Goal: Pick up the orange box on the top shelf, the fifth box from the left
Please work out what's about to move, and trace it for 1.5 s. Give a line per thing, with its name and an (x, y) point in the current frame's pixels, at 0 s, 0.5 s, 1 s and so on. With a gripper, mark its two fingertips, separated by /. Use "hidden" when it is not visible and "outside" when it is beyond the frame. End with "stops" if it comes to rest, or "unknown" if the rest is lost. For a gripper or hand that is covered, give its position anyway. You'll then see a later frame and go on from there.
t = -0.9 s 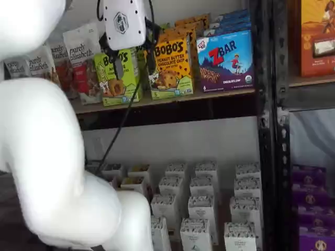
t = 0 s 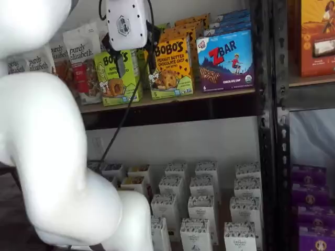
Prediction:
gripper: (124, 74)/(153, 71) (140, 67)/(167, 61) (147, 62)/(173, 56) (148, 62)/(174, 57)

